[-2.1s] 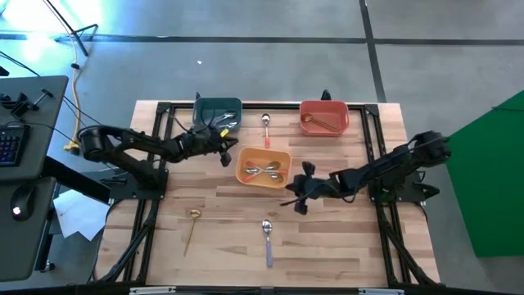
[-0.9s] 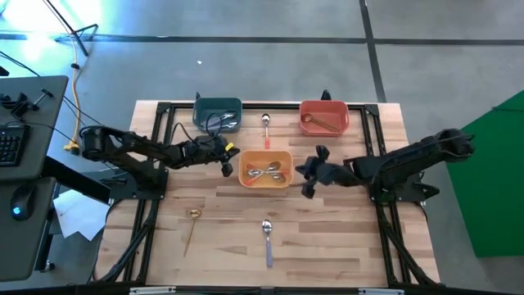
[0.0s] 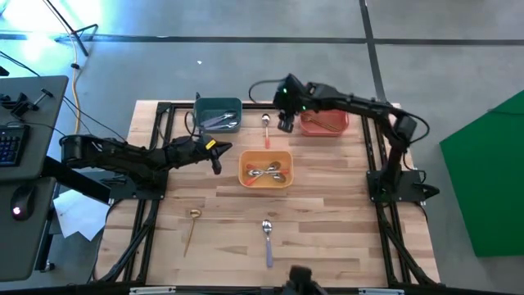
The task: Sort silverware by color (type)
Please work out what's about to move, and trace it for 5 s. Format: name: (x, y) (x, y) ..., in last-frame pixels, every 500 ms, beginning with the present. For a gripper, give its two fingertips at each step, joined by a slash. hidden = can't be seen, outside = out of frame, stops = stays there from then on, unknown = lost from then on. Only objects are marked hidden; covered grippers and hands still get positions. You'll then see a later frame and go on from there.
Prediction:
red-handled spoon: (266, 131) (266, 131) (266, 131) (267, 131) (271, 127) (271, 133) (265, 165) (266, 170) stops
robot's left gripper: (232, 145)/(232, 145) (233, 137)/(233, 137) (232, 134)/(232, 135) (231, 134)/(232, 135) (231, 134)/(232, 135) (232, 134)/(232, 135) (233, 138)/(233, 138) (235, 142)/(235, 143) (234, 144)/(234, 145) (234, 147)/(235, 148) (235, 155)/(235, 156)
robot's right gripper: (279, 118)/(281, 110) (270, 115)/(275, 111) (265, 122)/(271, 119) (264, 131)/(270, 129) (272, 128)/(272, 128) (269, 120)/(269, 119) (266, 163)/(266, 163) (268, 173)/(268, 173) (265, 171)/(265, 165) (279, 202)/(279, 201) (272, 232)/(275, 227)

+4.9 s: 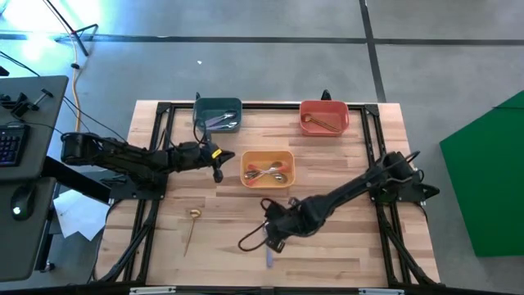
lavender-handled spoon: (268, 243) (268, 243) (273, 238) (272, 234) (247, 219) (241, 202) (264, 182) (264, 182) (262, 179) (257, 162) (229, 121)
robot's left gripper: (235, 154)/(235, 155) (234, 157)/(234, 158) (233, 158)/(233, 158) (232, 158)/(232, 159) (232, 164)/(232, 166) (233, 165)/(233, 169) (242, 171)/(240, 178) (263, 183)/(259, 194) (268, 187)/(267, 191) (260, 170)/(260, 171) (217, 121)/(218, 122)
robot's right gripper: (274, 227)/(276, 224) (267, 236)/(273, 230) (266, 237)/(271, 233) (267, 231)/(268, 231) (235, 209)/(235, 208) (228, 205)/(228, 205) (263, 182)/(263, 182) (264, 182)/(264, 182) (264, 181)/(264, 181) (266, 165)/(267, 164) (271, 154)/(274, 151)

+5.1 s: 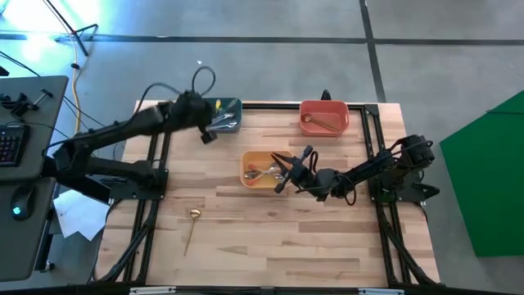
lavender-handled spoon: (222, 111) (216, 118) (216, 120) stops
gold spoon: (192, 231) (192, 231) (192, 231) (192, 231) (192, 231) (192, 231) (192, 231) hidden hidden (192, 229) (211, 202)
robot's left gripper: (214, 114)/(214, 115) (210, 111)/(210, 112) (211, 114)/(211, 115) (212, 113)/(212, 117) (213, 111)/(214, 114) (205, 148)/(205, 148) (191, 207)/(191, 207) (192, 223)/(198, 227) (192, 219)/(198, 222) (193, 218)/(195, 219) (215, 191)/(215, 191)
robot's right gripper: (272, 154)/(273, 153) (272, 158)/(272, 158) (272, 159)/(272, 159) (272, 159)/(272, 159) (271, 162)/(271, 162) (271, 183)/(271, 183) (275, 190)/(275, 190) stops

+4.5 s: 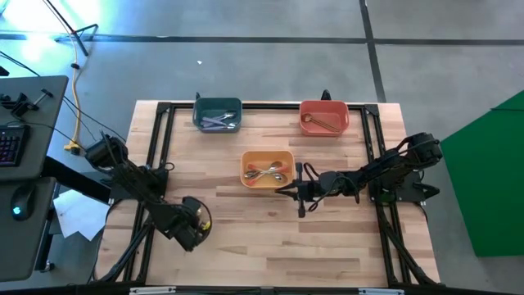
gold spoon: (192, 229) (211, 202) (232, 180) (256, 168) (270, 161) (278, 151) (299, 130) (320, 120) stops
robot's left gripper: (193, 218)/(195, 219) (215, 191)/(215, 191) (243, 173)/(243, 173) (265, 161)/(265, 161) (273, 159)/(273, 159) (265, 155)/(267, 162) (248, 153)/(249, 161) (244, 153)/(245, 160) (244, 153)/(245, 161) (245, 155)/(246, 163) (246, 158)/(245, 161)
robot's right gripper: (275, 191)/(275, 191) (275, 190)/(275, 190) (262, 190)/(262, 188) (261, 178)/(263, 168) (263, 166)/(264, 163) (269, 158)/(269, 157) (306, 125)/(306, 124) (321, 117)/(321, 116) (324, 119)/(324, 119) (324, 120)/(325, 117) (315, 114)/(316, 111)

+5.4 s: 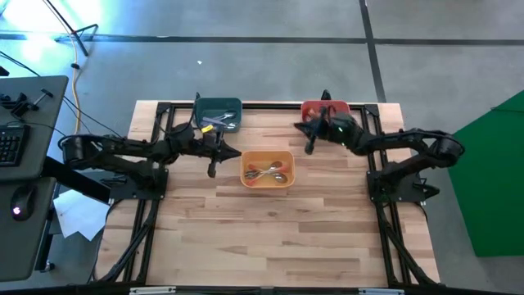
robot's left gripper: (242, 154)/(242, 154) (232, 154)/(232, 154) (220, 157)/(220, 157) (212, 159)/(212, 159) (205, 157)/(205, 157) (205, 149)/(205, 149) (204, 144)/(204, 144) (207, 151)/(207, 151) stops
robot's right gripper: (294, 124)/(294, 124) (302, 143)/(302, 143) (312, 146)/(312, 146) (315, 140)/(315, 140) (320, 142)/(320, 142) (330, 136)/(330, 136) (338, 135)/(338, 135) stops

